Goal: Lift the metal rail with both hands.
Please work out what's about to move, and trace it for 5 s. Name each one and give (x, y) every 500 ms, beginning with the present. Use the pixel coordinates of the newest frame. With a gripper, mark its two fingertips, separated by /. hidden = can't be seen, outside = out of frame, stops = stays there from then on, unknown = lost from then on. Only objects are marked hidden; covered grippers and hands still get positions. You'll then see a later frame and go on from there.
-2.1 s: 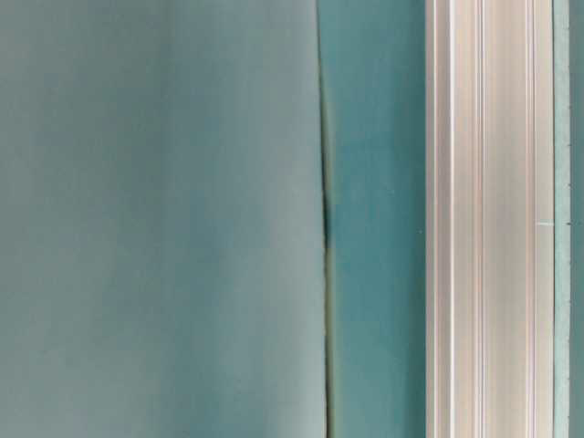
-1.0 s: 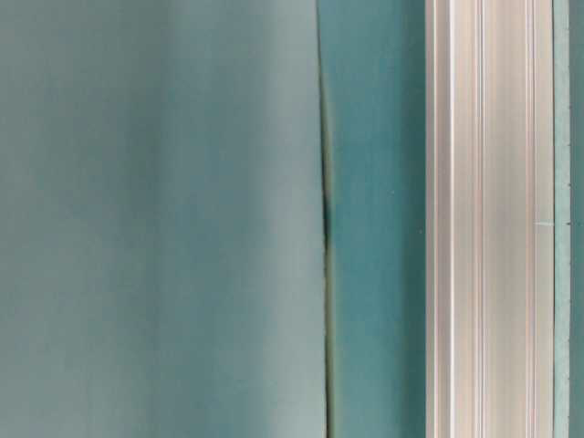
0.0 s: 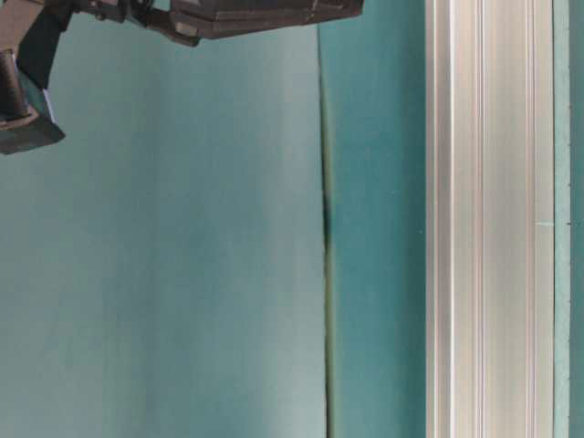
silver metal rail: (490, 222) (490, 222) (490, 222) (490, 222) (490, 222) (490, 222) (490, 222) (478, 224) (411, 226) (319, 224) (221, 222)
left gripper: outside outside (391, 436)/(374, 436) (461, 436)/(427, 428) (538, 436)/(475, 414) (552, 436)/(493, 414) (546, 433)/(502, 416) (530, 434)/(487, 418) (455, 436)/(415, 423) (364, 436)/(328, 424) (270, 436)/(236, 424)
right gripper: (363, 4)/(360, 9) (377, 2)/(365, 16) (415, 0)/(380, 27) (479, 0)/(427, 34) (535, 0)/(475, 38) (549, 1)/(493, 34) (547, 2)/(500, 27) (533, 4)/(488, 29) (467, 6)/(425, 29) (369, 2)/(332, 24) outside

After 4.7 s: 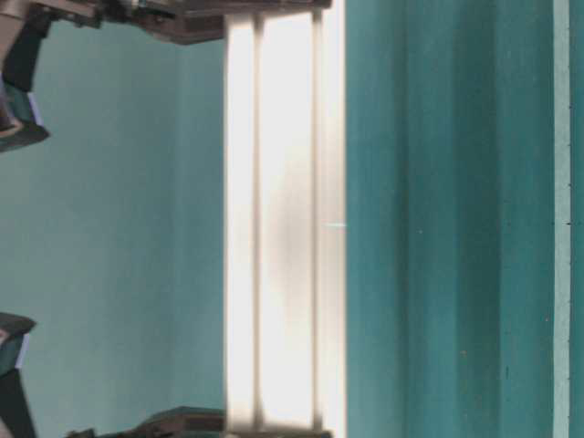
silver metal rail: (285, 223) (185, 222) (86, 221) (4, 220) hidden hidden hidden (130, 221) (201, 223) (317, 226) (396, 219)
left gripper: (332, 436)/(297, 423) (234, 436)/(202, 424) (137, 436)/(107, 425) (36, 436)/(14, 427) outside outside outside (181, 429)/(146, 408) (248, 427)/(213, 405) (357, 423)/(323, 401) (443, 411)/(407, 391)
right gripper: (332, 0)/(297, 22) outside outside outside outside outside outside (160, 0)/(126, 16) (236, 4)/(201, 21) (361, 11)/(325, 31) (437, 4)/(399, 24)

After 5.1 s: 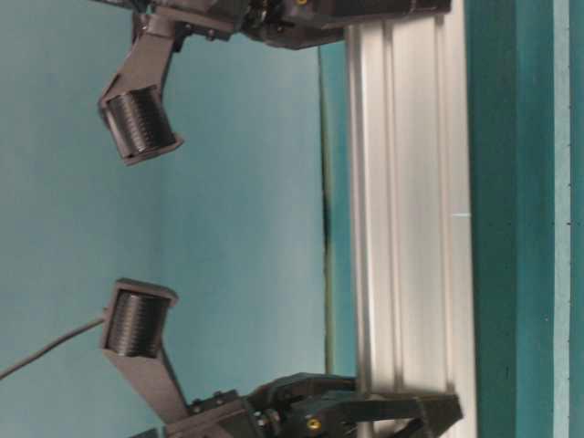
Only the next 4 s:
silver metal rail: (412, 217) (459, 219) (476, 221) (487, 222) stops
left gripper: (461, 408)/(424, 388) (502, 417)/(461, 395) (524, 421)/(481, 400) (537, 423)/(493, 402) (540, 425)/(489, 401) (544, 430)/(480, 398) (518, 429)/(447, 393) outside outside
right gripper: (451, 2)/(412, 22) (511, 4)/(469, 26) (528, 4)/(485, 27) (538, 5)/(494, 27) (543, 6)/(490, 30) (553, 6)/(481, 38) (476, 10)/(402, 42) (226, 4)/(182, 22) (78, 0)/(51, 11)

